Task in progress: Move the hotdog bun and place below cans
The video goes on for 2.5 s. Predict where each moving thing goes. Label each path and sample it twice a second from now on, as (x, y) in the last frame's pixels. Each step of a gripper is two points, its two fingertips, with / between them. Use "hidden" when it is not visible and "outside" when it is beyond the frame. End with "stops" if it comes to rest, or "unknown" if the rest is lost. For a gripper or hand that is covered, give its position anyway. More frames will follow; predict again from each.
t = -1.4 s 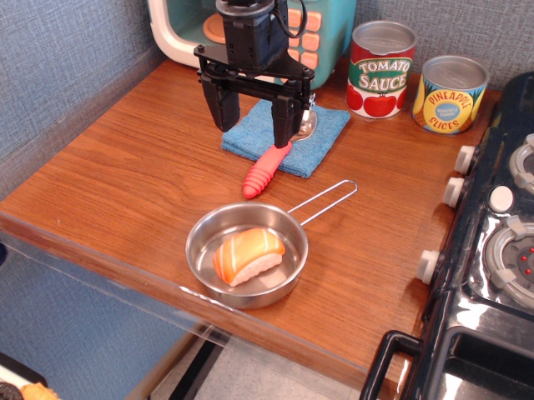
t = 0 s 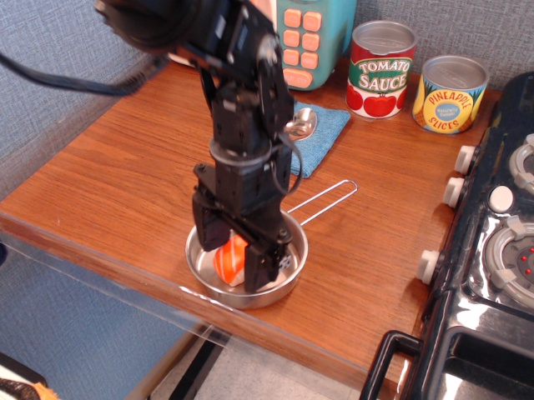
orange salmon sushi toy: (249, 256) (244, 257) (257, 219) (302, 201) (347, 184) (392, 166)
black robot gripper: (209, 249)/(254, 291) (218, 253)/(252, 285) (236, 215)/(268, 241) (277, 202)/(314, 228) (317, 188)/(360, 215) (357, 175)/(406, 202)

